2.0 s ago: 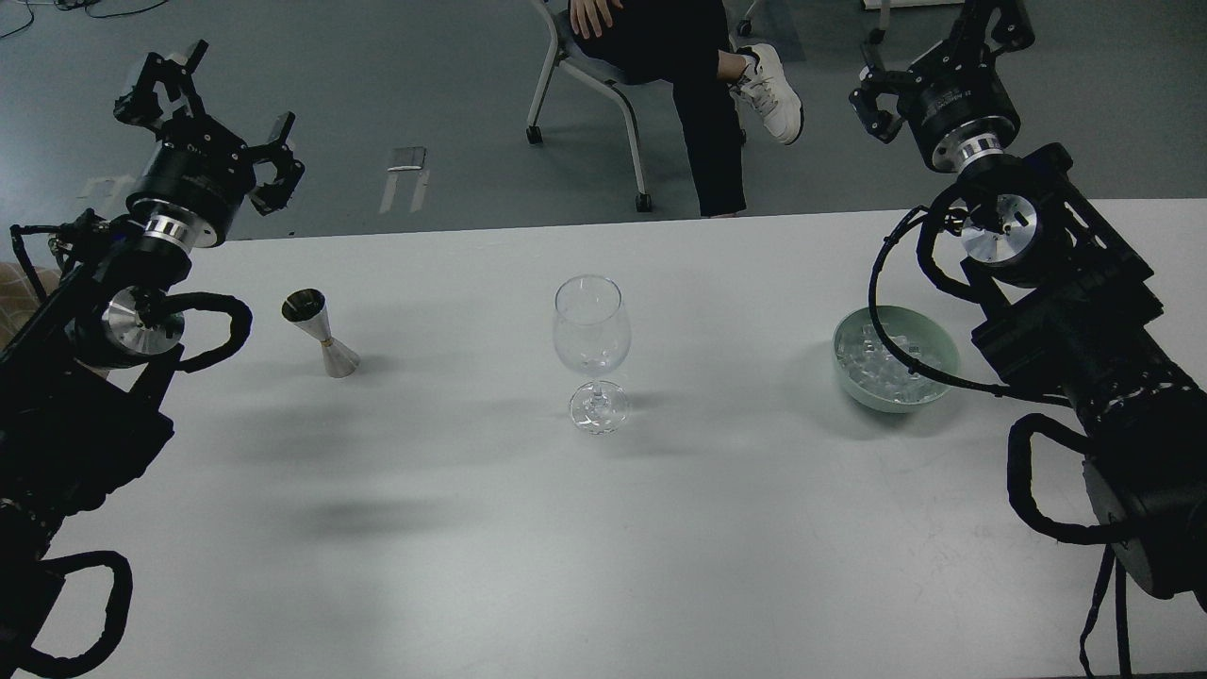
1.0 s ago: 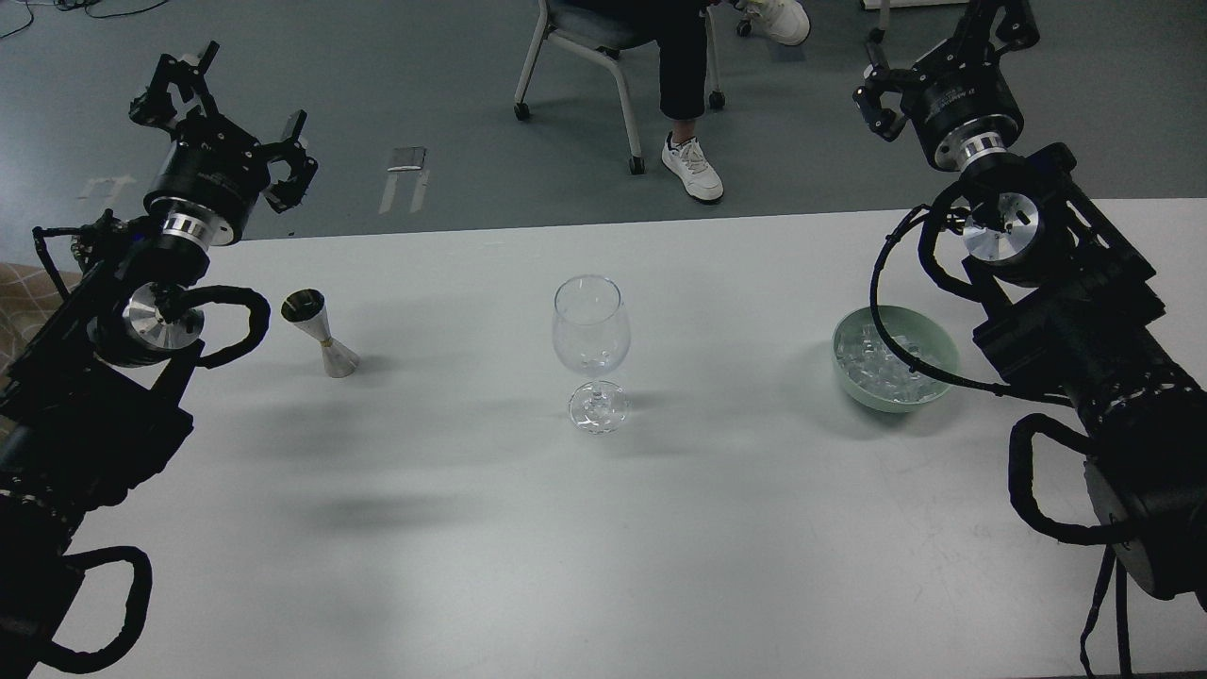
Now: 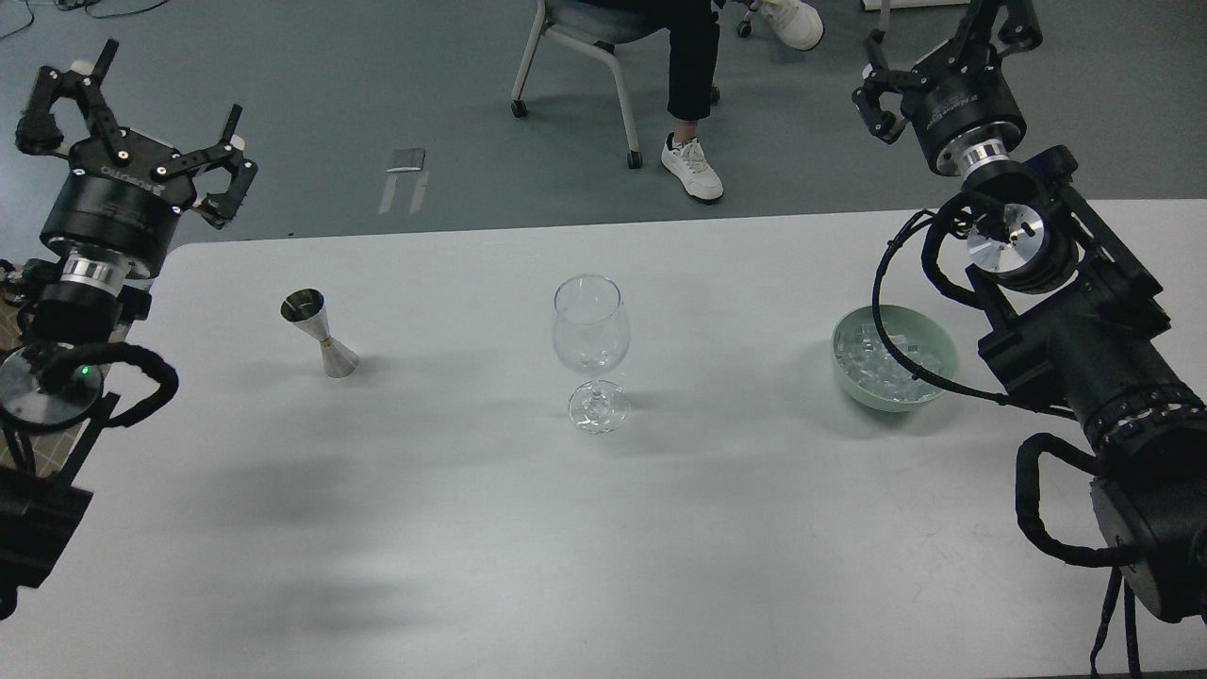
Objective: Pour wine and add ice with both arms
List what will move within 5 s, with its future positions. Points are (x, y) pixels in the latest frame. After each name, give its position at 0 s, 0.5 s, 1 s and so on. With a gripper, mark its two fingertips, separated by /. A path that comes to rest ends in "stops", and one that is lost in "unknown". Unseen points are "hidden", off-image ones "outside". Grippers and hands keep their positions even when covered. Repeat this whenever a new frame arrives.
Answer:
steel jigger: (321, 334) (321, 334) (321, 334) (321, 334) (321, 334) (321, 334) (321, 334) (321, 334) (320, 333) (317, 330) (311, 306)
robot's left gripper: (90, 66)/(208, 119) (16, 279)/(145, 316) (179, 340)/(274, 363) (235, 362)/(303, 373) (264, 364)/(328, 373) (286, 345)/(334, 351) (293, 342)/(341, 348) (292, 328)/(339, 334) (292, 309)/(333, 314) (298, 302)/(328, 306) (297, 274)/(325, 278)
robot's right gripper: outside/(872, 43) outside/(878, 63) (993, 10)/(907, 75) (1020, 18)/(934, 82) (1045, 14)/(957, 80) (1055, 16)/(966, 81) stops

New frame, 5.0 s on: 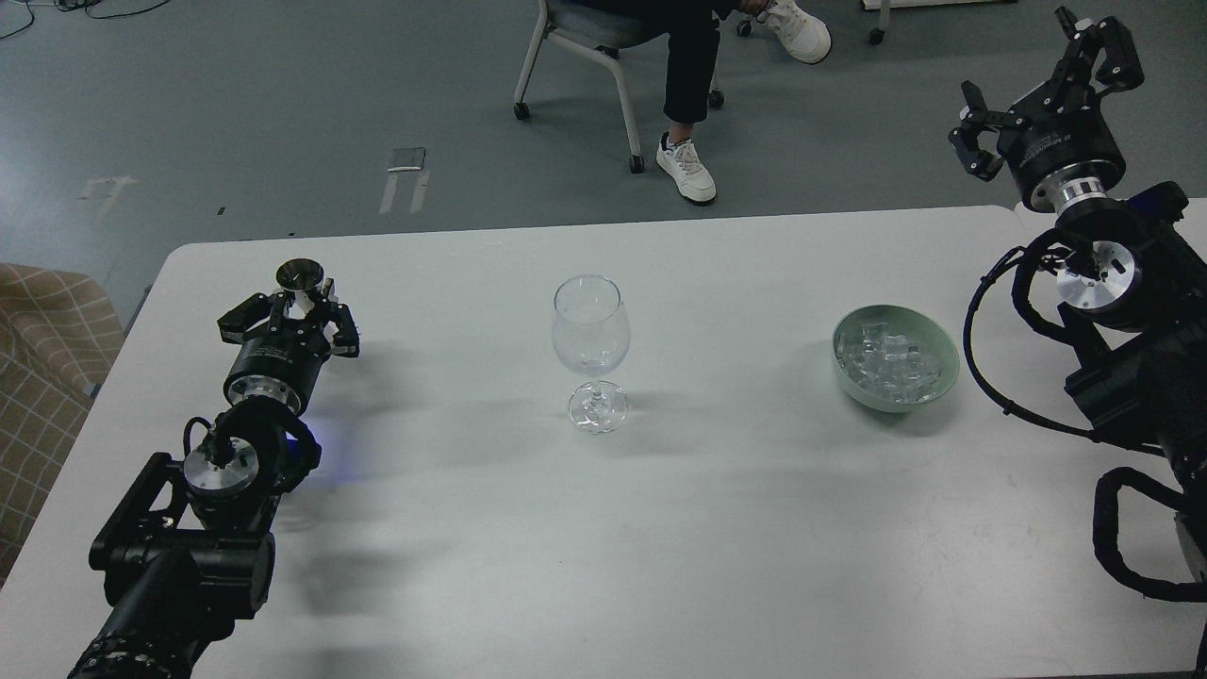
steel jigger: (311, 306) (283, 196) (328, 183) (410, 219) (455, 235) (475, 230) (502, 229) (503, 223) (511, 231) (517, 231) (522, 230)
robot's left gripper: (297, 273)/(324, 277) (285, 173)/(290, 174) (350, 174)/(350, 174) (434, 211)/(434, 211) (467, 218)/(467, 218) (496, 217)/(496, 217) (512, 203)/(512, 203) stops
robot's right gripper: (1058, 16)/(971, 84) (1067, 20)/(979, 87) (1099, 28)/(1009, 95) (1102, 54)/(1013, 118) (1101, 59)/(1012, 123) (1107, 56)/(1017, 120) (1105, 48)/(1014, 113) (1110, 42)/(1018, 108) (1113, 44)/(1021, 110) stops

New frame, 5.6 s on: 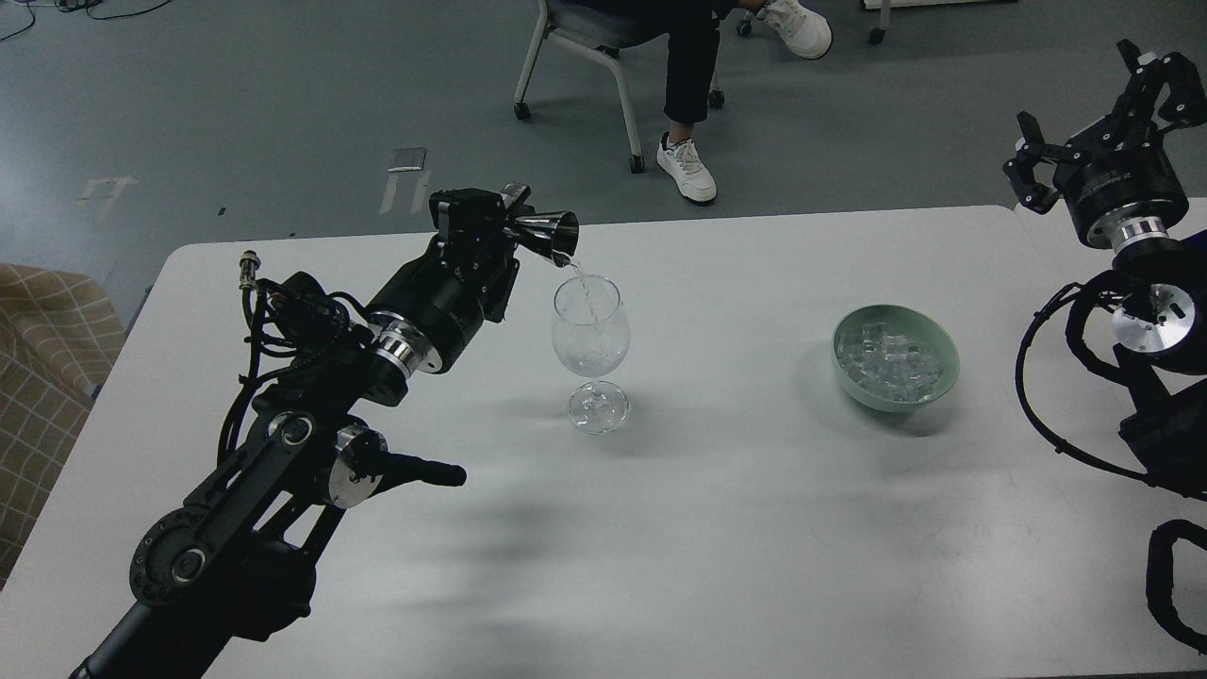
steel jigger: (528, 228) (516, 213) (495, 210) (421, 222) (308, 267) (275, 297) (284, 329) stops
robot's left gripper: (523, 195)/(523, 195) (507, 168)/(507, 168) (517, 169)/(517, 169) (400, 183)/(400, 183) (271, 238)/(274, 239) (258, 280)/(295, 284) (255, 288)/(312, 293) (222, 246)/(306, 259) (136, 123)/(239, 159) (170, 90)/(273, 140) (145, 101)/(250, 144)
robot's right gripper: (1120, 49)/(1027, 114) (1126, 50)/(1033, 115) (1125, 51)/(1032, 115) (1135, 47)/(1041, 113) (1126, 60)/(1034, 125) (1125, 77)/(1035, 140) (1127, 88)/(1038, 151) (1126, 89)/(1037, 151) (1141, 9)/(1060, 94) (1047, 91)/(1077, 139) (941, 261)/(1005, 250)

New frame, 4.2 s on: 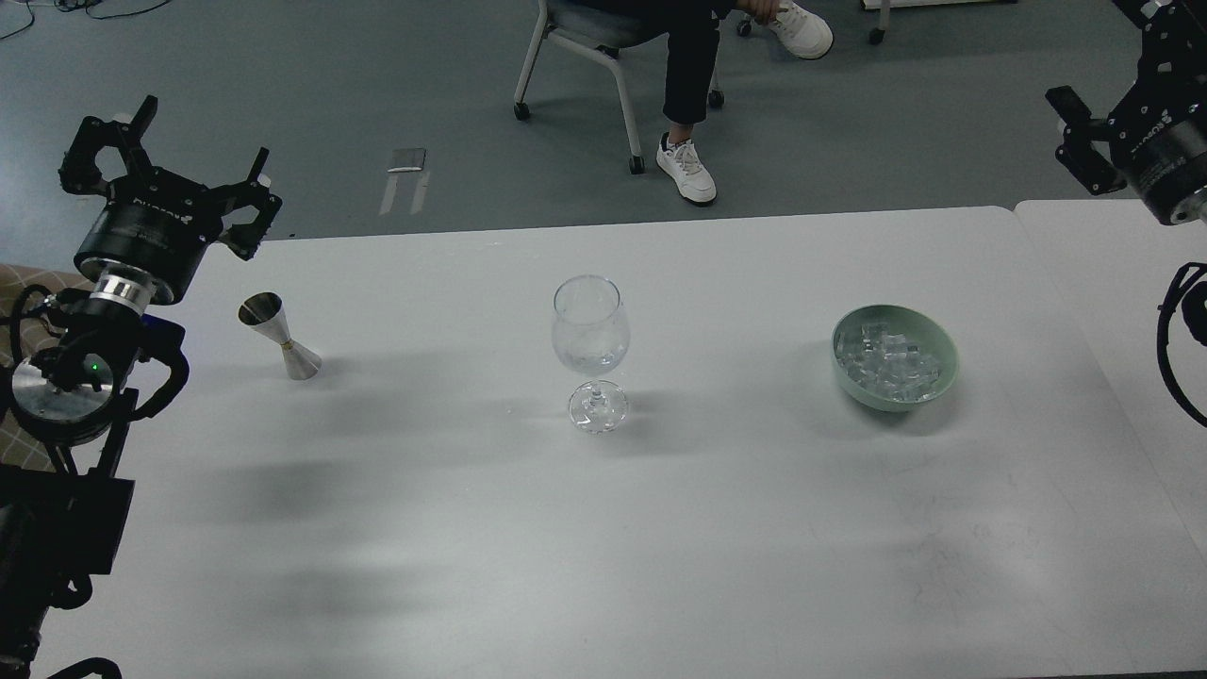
clear ice cube: (894, 349) (894, 349) (894, 349) (894, 349) (894, 349) (892, 345) (859, 256) (724, 209) (606, 248) (582, 265) (576, 267)
robot's left gripper: (156, 97)/(259, 145) (167, 96)/(270, 143) (129, 87)/(237, 130) (121, 80)/(233, 122) (124, 89)/(234, 129) (124, 106)/(231, 144) stops
robot's right gripper: (1110, 2)/(1056, 91) (1019, 155)/(1070, 182) (917, 267)/(967, 254) (878, 331)/(922, 314) (876, 346)/(906, 335) (895, 351)/(895, 351) (880, 254)/(880, 254) (675, 186)/(675, 186) (575, 256)/(575, 256) (559, 270)/(559, 270) (557, 280)/(572, 268)

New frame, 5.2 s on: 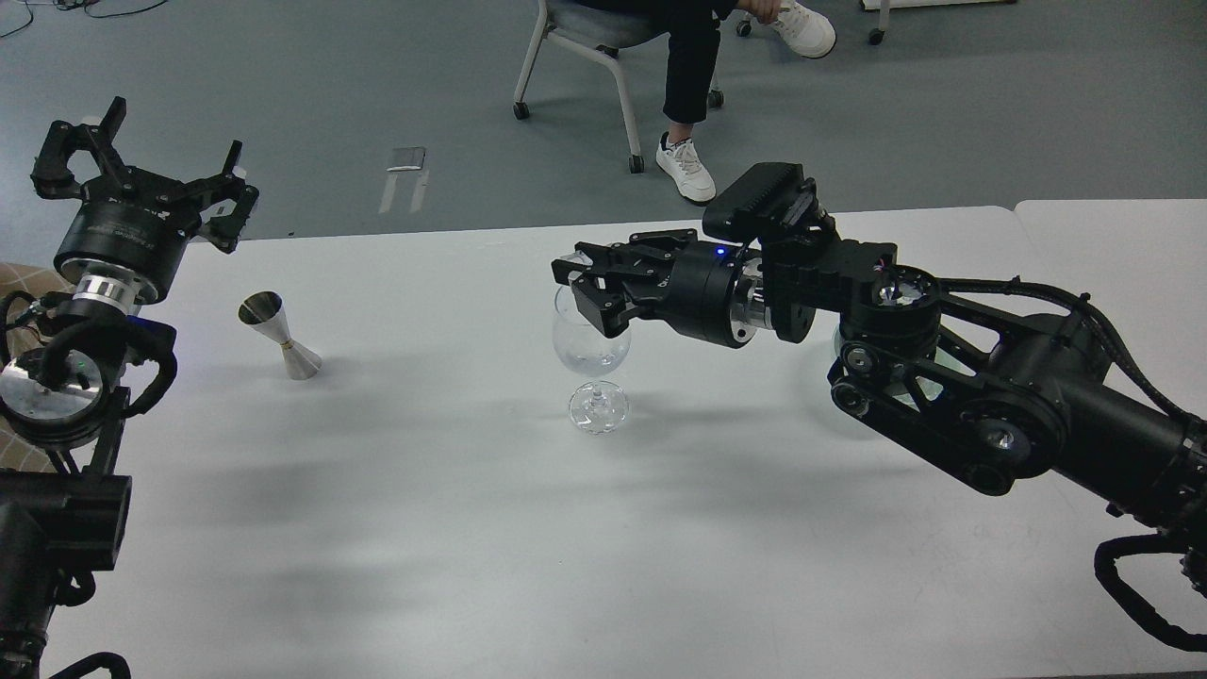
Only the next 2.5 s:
clear ice cube: (577, 266) (588, 322) (594, 353) stops
robot's left gripper: (122, 104)/(229, 143) (119, 100)/(227, 139) (126, 116)/(231, 154) (128, 96)/(233, 136) (152, 95)/(251, 144) (284, 106)/(363, 154)
robot's right gripper: (554, 277)/(576, 260) (547, 270)/(592, 236) (555, 35)/(621, 44) outside outside outside/(853, 44)

